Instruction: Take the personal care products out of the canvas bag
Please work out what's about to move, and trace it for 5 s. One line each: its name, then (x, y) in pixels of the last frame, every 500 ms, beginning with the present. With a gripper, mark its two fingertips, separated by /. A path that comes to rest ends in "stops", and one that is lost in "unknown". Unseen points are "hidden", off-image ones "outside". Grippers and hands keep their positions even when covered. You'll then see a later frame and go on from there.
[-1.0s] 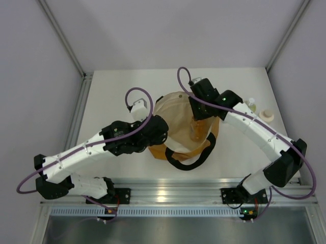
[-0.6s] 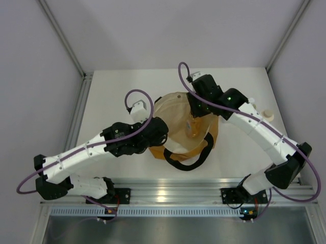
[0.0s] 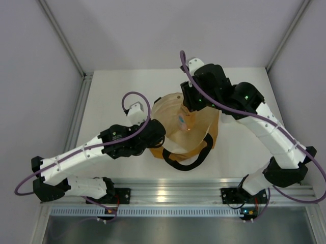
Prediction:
orange bottle with pink cap: (187, 116) (191, 113) (211, 105) (238, 95) (245, 116) (243, 124) stops
robot's left gripper: (157, 135)/(160, 134) (148, 138)/(166, 130) (134, 134)/(152, 124) (128, 140)/(147, 131) (126, 139)/(145, 131) (125, 142)/(144, 133) (116, 142)/(135, 134) (113, 138)/(133, 130) (102, 122)/(122, 111) (88, 111)/(111, 102) (80, 124)/(103, 116)
robot's right gripper: (185, 102)/(190, 99) (190, 97)/(196, 94) (212, 84)/(219, 81) (244, 70)/(252, 68) (252, 96)/(259, 96) (249, 109)/(255, 109) (247, 110)/(253, 111) (243, 107)/(255, 109) (247, 91)/(270, 94) (258, 115)/(285, 116) (266, 130)/(294, 133)

